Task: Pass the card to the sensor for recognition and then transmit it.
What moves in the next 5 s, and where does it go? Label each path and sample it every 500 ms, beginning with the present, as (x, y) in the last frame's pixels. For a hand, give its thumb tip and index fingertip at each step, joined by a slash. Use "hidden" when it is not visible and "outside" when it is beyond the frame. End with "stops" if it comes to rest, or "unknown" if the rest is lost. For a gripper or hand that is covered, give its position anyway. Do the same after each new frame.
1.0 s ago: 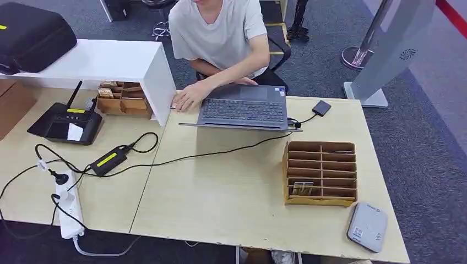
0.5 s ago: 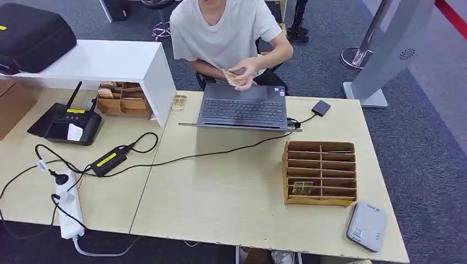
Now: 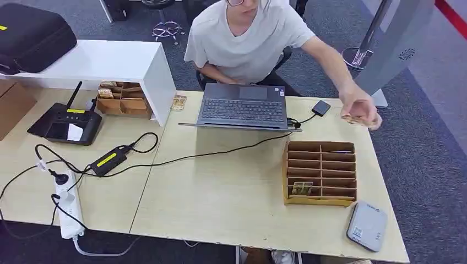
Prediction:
small tan printed card: (356, 120) (348, 158) (341, 191) (340, 196) stops
right hand: (344, 114)/(364, 121) (348, 155)/(356, 161) (352, 189)/(351, 193) (353, 190)/(353, 196) (359, 178)/(357, 190) (350, 178)/(347, 192) (344, 114)/(343, 126) (314, 71)/(318, 79) (264, 71)/(273, 77) (251, 77)/(262, 83) (248, 82)/(259, 89)
left hand: (242, 82)/(248, 86) (235, 83)/(241, 88) (231, 85)/(235, 90) (231, 84)/(236, 89) (235, 82)/(241, 88) (234, 82)/(240, 88) (239, 82)/(245, 87) (247, 81)/(254, 86) (256, 79)/(264, 84) stops

